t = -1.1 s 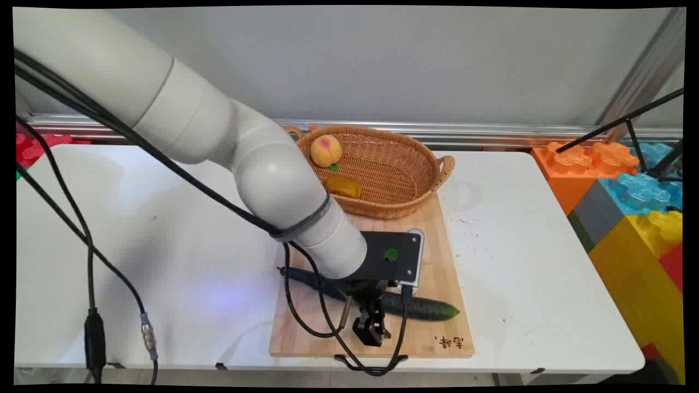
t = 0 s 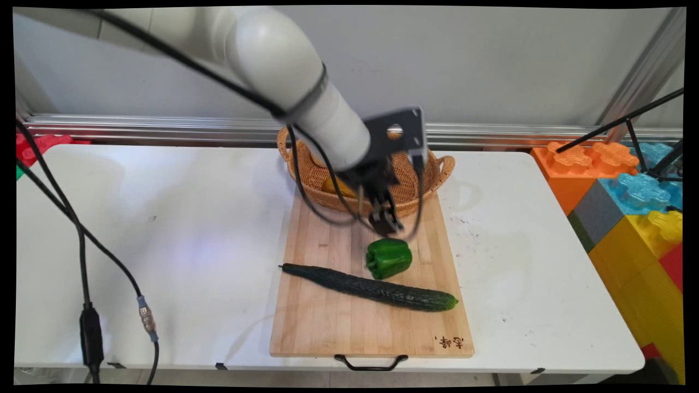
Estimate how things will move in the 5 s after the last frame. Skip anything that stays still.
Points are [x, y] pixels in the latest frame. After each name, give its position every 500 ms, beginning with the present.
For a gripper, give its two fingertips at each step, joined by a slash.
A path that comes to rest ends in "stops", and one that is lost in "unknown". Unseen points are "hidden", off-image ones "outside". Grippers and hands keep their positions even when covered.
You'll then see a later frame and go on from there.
yellow-orange toy food: [343, 188] [343, 188] [343, 188] [343, 188] [344, 183] [344, 178] [347, 170] [352, 163] [356, 167] [334, 194] [325, 218]
black robot gripper: [388, 237]/[388, 211] [372, 223]/[372, 198] [357, 209]/[356, 186] [343, 196]/[341, 174] [346, 194]/[343, 172] [347, 189]/[345, 171] [353, 180]/[349, 164] [361, 173]/[356, 156] [367, 178]/[360, 159] [343, 206]/[336, 185] [331, 230]/[327, 209]

